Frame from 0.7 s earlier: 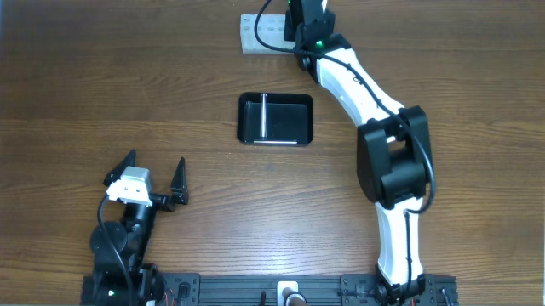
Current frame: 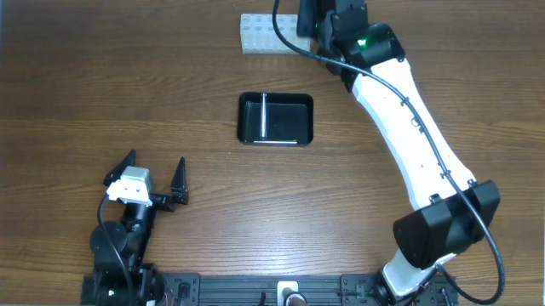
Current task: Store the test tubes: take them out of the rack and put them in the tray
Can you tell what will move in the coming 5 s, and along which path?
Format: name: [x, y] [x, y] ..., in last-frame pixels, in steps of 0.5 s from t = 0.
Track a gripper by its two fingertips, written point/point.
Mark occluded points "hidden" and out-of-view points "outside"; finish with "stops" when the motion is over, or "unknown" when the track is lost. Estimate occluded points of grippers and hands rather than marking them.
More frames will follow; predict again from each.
clear test tube: hidden [278, 105] [274, 110] [272, 112] [267, 114] [256, 117] stops
robot's right gripper: [316, 5]/[319, 5] [283, 70]/[285, 70] [272, 90]/[276, 90] [271, 94]/[275, 94] [263, 93]/[270, 93] [257, 95]/[270, 95] [268, 62]/[295, 59] [369, 69]/[423, 71] [384, 144]/[434, 147] [381, 158]/[428, 162] [377, 155]/[425, 157]

